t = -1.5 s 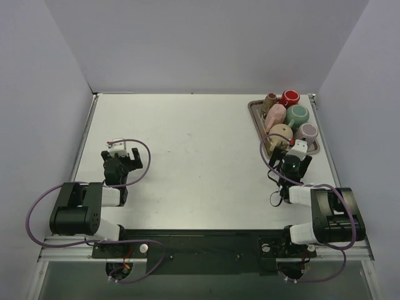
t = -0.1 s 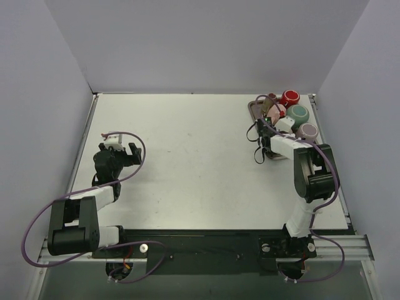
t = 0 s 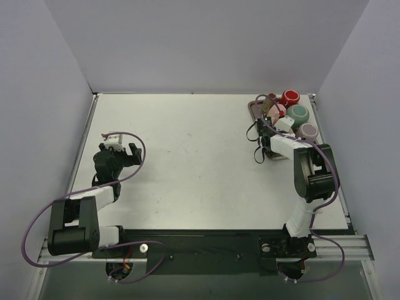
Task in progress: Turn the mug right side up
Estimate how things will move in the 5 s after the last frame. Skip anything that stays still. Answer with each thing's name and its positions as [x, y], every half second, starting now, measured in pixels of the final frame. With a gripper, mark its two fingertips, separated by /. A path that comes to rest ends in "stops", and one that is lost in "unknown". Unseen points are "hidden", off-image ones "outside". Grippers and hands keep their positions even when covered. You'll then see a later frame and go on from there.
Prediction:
tan round mug: [279, 136] [247, 130] [214, 123] [188, 116] [172, 122] [137, 151] [122, 154] [121, 151] stops
lilac mug with black handle: [305, 136] [305, 136] [305, 136] [305, 136] [305, 136] [305, 136] hidden hidden hidden hidden [297, 116]
robot's left gripper: [121, 149]/[140, 149] [130, 133]/[147, 137] [170, 131]/[177, 135] [178, 126]/[180, 127] [177, 125]/[177, 125] [147, 154]/[148, 154] [132, 156]/[134, 157] [129, 155]/[130, 155] [123, 145]/[132, 149] [124, 137]/[133, 141] [140, 134]/[149, 139]
robot's right gripper: [273, 146]/[274, 146] [265, 136]/[267, 137] [218, 134]/[219, 134] [188, 133]/[190, 133] [177, 139]/[184, 138] [219, 134]/[238, 134] [288, 134]/[302, 139] [297, 137]/[305, 140] [299, 140]/[302, 142] [300, 146]/[301, 146] [295, 127]/[296, 127]

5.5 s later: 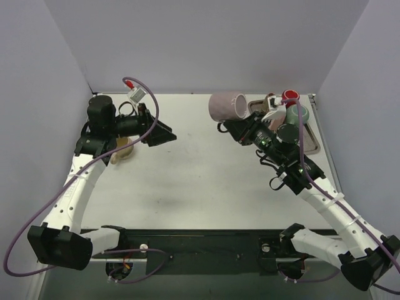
lilac mug with black handle: [227, 108] [187, 118] [163, 120] [148, 149] stops
pink mug: [275, 118] [275, 118] [275, 118] hidden hidden hidden [249, 91] [214, 102] [183, 112] [174, 144] [171, 148]
robot's left gripper: [171, 130]/[176, 136] [180, 122]/[183, 127] [169, 125]/[171, 125] [151, 157]/[152, 158] [148, 153]/[152, 156] [150, 146]/[155, 150] [156, 129]/[167, 137] [174, 120]/[181, 128] [180, 119]/[180, 119] [174, 142]/[176, 144] [175, 154]/[176, 156]
robot's right gripper: [226, 122]/[227, 122] [188, 135]/[189, 135] [204, 126]/[220, 126] [268, 119]/[281, 123] [270, 120]/[278, 125] [272, 125]/[272, 126] [261, 115]/[262, 115] [215, 114]/[216, 114] [181, 128]/[182, 128] [264, 107]/[281, 113] [287, 126]/[297, 131]

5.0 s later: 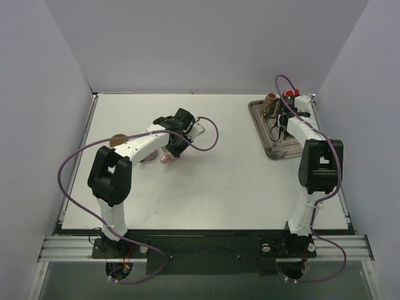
green round mug: hidden hidden hidden [272, 88] [202, 99] [174, 108] [131, 160] [111, 178] stops
robot's left gripper: [175, 155]/[176, 156] [171, 148]/[178, 155] [172, 139]/[181, 148] [171, 124]/[181, 132] [179, 117]/[184, 123] [179, 118]/[180, 118] [137, 159]/[139, 160] [116, 181]/[118, 182] [114, 181]/[120, 184] [111, 167]/[118, 171] [111, 164]/[119, 169]
robot's right gripper: [287, 126]/[297, 131] [288, 123]/[296, 127] [291, 129]/[293, 130] [268, 103]/[270, 104] [203, 117]/[204, 116] [179, 128]/[181, 128] [231, 109]/[249, 111] [260, 104]/[273, 107] [264, 107]/[274, 112] [268, 102]/[272, 106] [270, 106]/[270, 106]

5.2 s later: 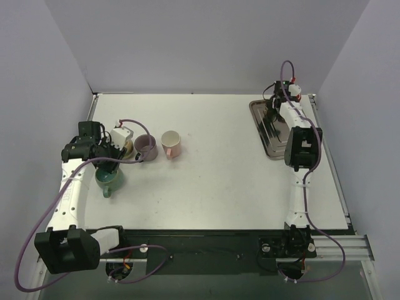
small brown mug: [270, 112] [272, 121] [272, 129] [272, 127] [274, 127] [274, 129] [271, 137] [268, 132] [247, 128] [223, 131] [209, 138]
robot's left gripper: [110, 164]/[118, 169] [111, 161]/[119, 166] [112, 161]/[120, 166] [112, 159]/[120, 165] [113, 158]/[121, 164] [123, 151]/[132, 158] [147, 148]/[154, 156] [173, 150]/[184, 165] [209, 137]/[220, 157] [210, 129]/[222, 147] [212, 131]/[212, 131]
robot's right gripper: [270, 108]/[270, 108] [270, 125]/[271, 125] [270, 137]/[277, 139] [271, 133]/[278, 135] [275, 137]/[275, 137] [275, 127]/[275, 127] [275, 133]/[276, 133] [275, 122]/[276, 123] [253, 128]/[254, 128] [226, 131]/[226, 131] [223, 129]/[223, 130]

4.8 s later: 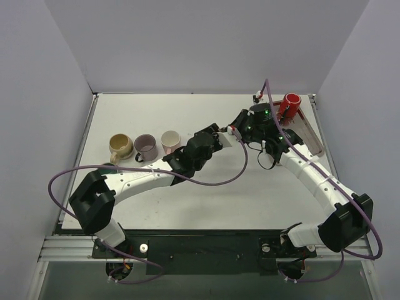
small brown mug: [220, 133] [187, 149] [150, 181] [141, 180] [138, 183] stops
red mug: [289, 106] [289, 106] [289, 107] [287, 112] [287, 114] [286, 115] [284, 118] [277, 125] [275, 128] [270, 128] [256, 126]
robot's left gripper: [208, 127]/[214, 135] [187, 142]/[188, 143] [148, 177]/[149, 178] [136, 177]/[137, 178] [131, 175]/[137, 179] [129, 165]/[136, 170] [129, 166]/[137, 171] [135, 159]/[142, 165] [148, 159]/[155, 166] [162, 160]/[168, 169] [187, 145]/[195, 164]
robot's right gripper: [223, 131]/[223, 131] [228, 122]/[248, 127] [271, 113]/[290, 118] [282, 107]/[296, 115] [282, 104]/[293, 109] [288, 109]/[289, 109] [287, 114]/[287, 115] [278, 124]/[279, 125] [276, 125]/[276, 126] [273, 124]/[274, 124] [255, 121]/[255, 121]

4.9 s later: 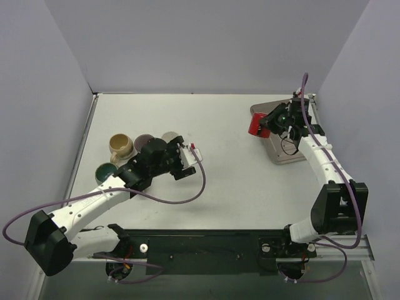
red mug: [260, 125] [235, 132] [223, 137] [219, 139] [214, 139] [211, 139] [205, 143] [186, 163] [169, 186] stops
robot's left gripper: [184, 146]/[192, 166] [198, 146]/[207, 165] [206, 148]/[215, 164] [200, 146]/[211, 161] [201, 140]/[214, 155] [197, 135]/[208, 146] [194, 137]/[195, 138] [175, 143]/[176, 145] [156, 185]/[157, 186] [153, 172]/[164, 186] [108, 146]/[130, 151]
robot's right gripper: [260, 121]/[260, 122] [232, 127]/[232, 128] [220, 133]/[220, 133] [215, 134]/[216, 134] [211, 135]/[211, 135] [207, 137]/[207, 137] [206, 134]/[207, 134] [231, 143]/[249, 148] [243, 157]/[263, 160] [250, 160]/[270, 162] [273, 169]/[295, 174]

